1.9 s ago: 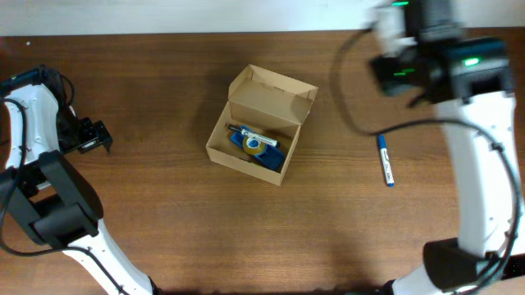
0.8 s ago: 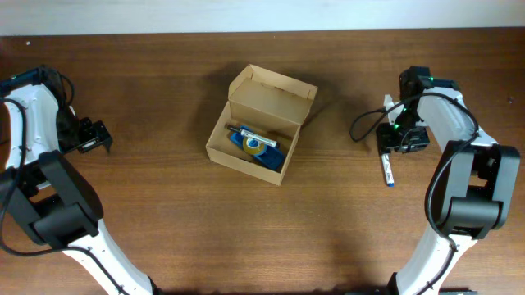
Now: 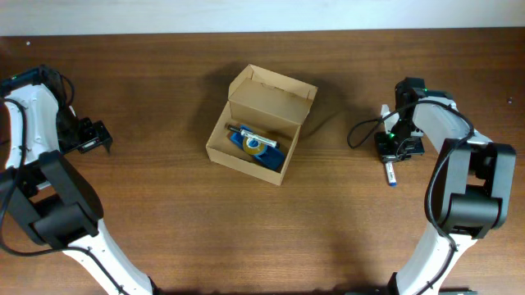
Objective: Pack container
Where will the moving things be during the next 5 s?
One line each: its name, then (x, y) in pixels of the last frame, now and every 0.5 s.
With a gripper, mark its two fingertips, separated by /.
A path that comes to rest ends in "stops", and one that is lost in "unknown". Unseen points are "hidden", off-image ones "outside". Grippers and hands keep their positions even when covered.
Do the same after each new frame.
blue-capped white marker: (388, 160) (340, 147) (293, 135) (261, 134) (257, 142) (256, 145) stops
cardboard box with hinged lid: (261, 125) (261, 125) (261, 125) (261, 125) (261, 125) (261, 125) (261, 125) (261, 125) (260, 125) (253, 124) (248, 125)
robot's left gripper: (70, 173)/(109, 154) (70, 173)/(109, 154) (71, 173)/(109, 153) (71, 173)/(109, 153) (71, 173)/(109, 153) (71, 173)/(109, 153) (71, 173)/(109, 153) (77, 163)/(113, 142) (144, 119)/(144, 119) (176, 116)/(176, 116) (170, 110)/(170, 110)
robot's right gripper: (387, 162)/(387, 162) (374, 149)/(374, 149) (276, 87)/(276, 87) (257, 129)/(257, 128) (257, 141)/(257, 140) (251, 153)/(258, 136) (261, 130)/(272, 111) (343, 66)/(360, 57) (358, 97)/(358, 97) (298, 107)/(298, 107) (294, 100)/(294, 100)

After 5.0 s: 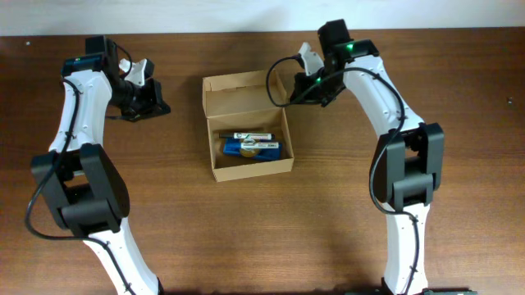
cardboard box with hinged lid: (248, 125) (248, 125) (248, 125) (249, 125) (249, 123) (249, 116) (247, 120) (245, 124) (243, 130) (246, 144) (246, 144)
robot's left gripper: (170, 110)/(170, 110) (197, 108)/(197, 108) (205, 94)/(205, 94) (209, 101)/(209, 101) (214, 92)/(214, 92) (217, 76)/(217, 76) (217, 69)/(217, 69) (212, 74)/(212, 74) (209, 78)/(209, 78) (213, 104)/(213, 104) (190, 98)/(190, 98)
robot's right gripper: (294, 100)/(294, 100) (308, 100)/(308, 100) (296, 113)/(296, 113) (294, 111)/(294, 111) (279, 104)/(279, 104) (275, 98)/(275, 98) (278, 82)/(278, 82) (275, 83)/(275, 83) (276, 80)/(276, 80) (271, 112)/(271, 112) (277, 119)/(277, 119)

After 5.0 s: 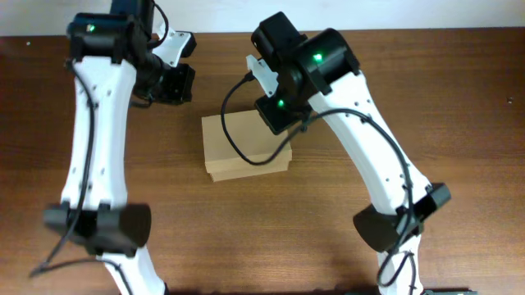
robot's left gripper: (190, 98)/(190, 98) (204, 115)/(204, 115) (209, 150)/(209, 150) (210, 152)/(210, 152) (172, 58)/(176, 60) (51, 26)/(136, 42) (62, 74)/(141, 90) stops
robot's right gripper: (277, 119)/(277, 119) (283, 118)/(283, 118) (285, 144)/(285, 144) (286, 148)/(286, 148) (327, 51)/(329, 50) (459, 35)/outside (454, 71)/outside (449, 79)/outside (451, 78)/outside (519, 121)/outside (437, 177)/(504, 181)

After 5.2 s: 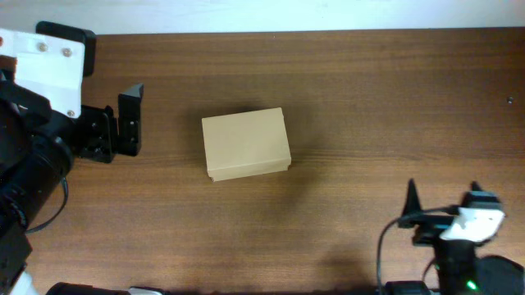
robot's left gripper: (62, 74)/(141, 90) (62, 74)/(141, 90) (62, 74)/(141, 90) (62, 74)/(141, 90) (63, 78)/(141, 94) (58, 160)/(134, 169) (66, 179)/(137, 178) (93, 172)/(150, 166) (106, 174)/(159, 169) (126, 183)/(172, 181) (126, 183)/(172, 181)
robot's right gripper: (413, 179)/(471, 182) (388, 176)/(436, 178) (380, 179)/(425, 181) stops

